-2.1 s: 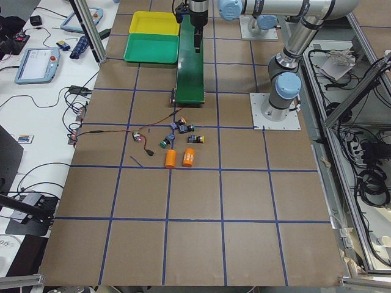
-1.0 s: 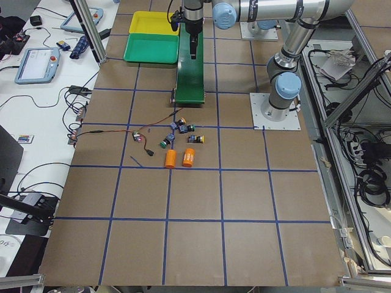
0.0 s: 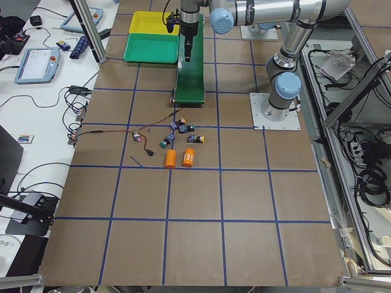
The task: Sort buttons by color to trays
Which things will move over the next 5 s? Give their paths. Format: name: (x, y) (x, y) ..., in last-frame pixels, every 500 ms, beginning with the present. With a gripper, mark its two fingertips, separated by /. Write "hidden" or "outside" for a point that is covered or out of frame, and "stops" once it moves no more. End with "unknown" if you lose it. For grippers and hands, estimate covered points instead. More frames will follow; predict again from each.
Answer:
robot's left gripper: (188, 62)/(189, 50) (192, 61)/(194, 50) (188, 79)/(191, 66) (181, 113)/(185, 98) (172, 138)/(175, 123) (167, 158)/(169, 142) (166, 164)/(168, 148) (166, 165)/(168, 149) (166, 165)/(169, 149) (167, 165)/(170, 150) (169, 166)/(172, 151)
robot's right gripper: outside outside outside outside outside outside outside outside outside outside (200, 8)/outside

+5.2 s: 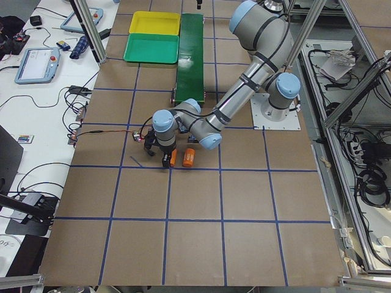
plain orange cylinder: (172, 158) (171, 127) (171, 98) (177, 94) (183, 91) (187, 89) (188, 89) (187, 86) (187, 84) (187, 82) (186, 80)
robot's left gripper: (169, 165)/(172, 151) (163, 142)/(168, 128) (169, 104)/(172, 91) (181, 96)/(183, 84) (184, 97)/(186, 85) (186, 97)/(188, 85) (186, 93)/(188, 80) (180, 108)/(180, 94) (184, 134)/(185, 119) (185, 150)/(187, 134) (184, 160)/(187, 144)
robot's right gripper: (199, 10)/(198, 2) (197, 9)/(197, 1) (196, 7)/outside (195, 5)/outside (192, 6)/outside (189, 4)/outside stops

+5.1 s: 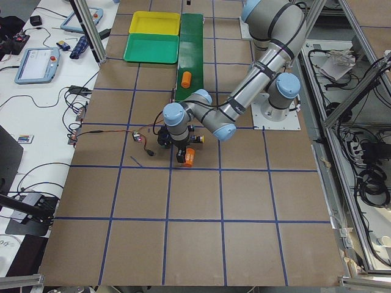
plain orange cylinder: (186, 79) (186, 77) (186, 75) (187, 73) (189, 71) hidden hidden hidden hidden hidden hidden
orange cylinder with white text: (189, 157) (189, 157) (189, 157) (189, 157) (189, 157) (183, 139) (177, 108) (179, 89) (183, 89) (187, 89) (188, 87)
robot's left gripper: (184, 161)/(188, 145) (184, 163)/(189, 148) (185, 164)/(189, 148) (186, 164)/(190, 149) (188, 165)/(192, 150) (183, 154)/(187, 140) (173, 111)/(176, 98) (180, 94)/(181, 82) (186, 96)/(187, 84) (188, 95)/(189, 83) (186, 92)/(187, 79)

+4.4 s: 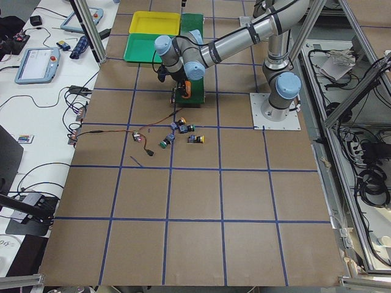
plain orange cylinder: hidden hidden hidden hidden (191, 52) (191, 50) (191, 48) (191, 46) hidden hidden (191, 40)
orange cylinder with white text: (187, 89) (188, 87) (189, 86) hidden hidden (189, 78) (190, 76) (190, 74) (190, 71) (190, 69) (190, 67)
green push button: (167, 141) (167, 141) (167, 141) (167, 141) (167, 141) (167, 141) (168, 137) (170, 131) (176, 107) (183, 93) (189, 93)
robot's left gripper: (187, 96)/(188, 84) (188, 93)/(189, 80) (176, 98)/(176, 84) (167, 117)/(166, 102) (165, 135)/(164, 120) (168, 146)/(166, 131) (169, 146)/(167, 135) (168, 137)/(167, 132) (171, 106)/(171, 101) (181, 93)/(182, 88) (186, 94)/(186, 89)

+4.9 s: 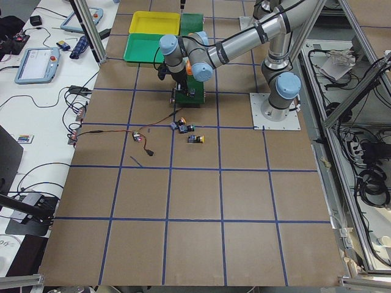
plain orange cylinder: (191, 40) (191, 39) (191, 37) (191, 35) (191, 33) (191, 31) (191, 30) (191, 28) (191, 27) (191, 25) (191, 23)
orange cylinder with white text: (190, 67) (190, 65) (190, 63) (190, 61) (190, 59) (191, 57) (191, 55) hidden hidden hidden hidden
green push button: (189, 93) (189, 91) (189, 90) (189, 88) (189, 85) (189, 83) (189, 81) (189, 78) (189, 76) (189, 74) (189, 72)
yellow push button: (196, 139) (196, 139) (196, 139) (196, 139) (196, 139) (196, 139) (196, 138) (194, 127) (193, 111) (191, 96) (190, 91)
robot's left gripper: (186, 94)/(186, 89) (185, 96)/(187, 87) (179, 99)/(181, 86) (183, 127)/(184, 111) (189, 141)/(190, 126) (191, 144)/(192, 129) (193, 142)/(193, 135) (187, 126)/(188, 120) (182, 96)/(182, 91) (187, 94)/(187, 89) (188, 94)/(188, 89)

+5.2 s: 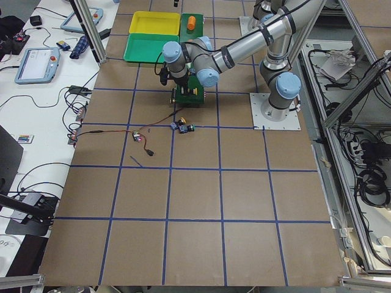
plain orange cylinder: (191, 23) (191, 21) (191, 20) (191, 18) (191, 17) (192, 15) hidden hidden hidden hidden hidden
green push button: (189, 71) (189, 70) (189, 68) hidden (189, 63) (190, 61) (190, 59) (190, 57) (190, 56) hidden hidden
yellow push button: (190, 92) (190, 90) (189, 89) (189, 86) hidden (189, 81) (190, 79) (190, 77) (190, 75) (190, 73) hidden
green push button: (187, 129) (187, 129) (187, 129) (187, 129) (187, 129) (187, 129) (186, 129) (185, 129) (184, 122) (183, 103) (182, 88)
robot's left gripper: (187, 95)/(187, 90) (185, 96)/(185, 85) (178, 96)/(178, 82) (177, 118)/(177, 104) (184, 134)/(182, 119) (186, 137)/(184, 123) (186, 137)/(185, 124) (186, 136)/(185, 127) (183, 130)/(182, 124) (180, 105)/(180, 99) (180, 90)/(180, 85)
robot's right gripper: (176, 7)/outside (176, 8)/outside (176, 8)/outside (178, 16)/(179, 8) (178, 32)/(179, 23) (183, 46)/(184, 37) (183, 58)/(183, 49) (187, 61)/(187, 52) (191, 62)/(191, 54) (191, 58)/(190, 54) (187, 52)/(187, 48)

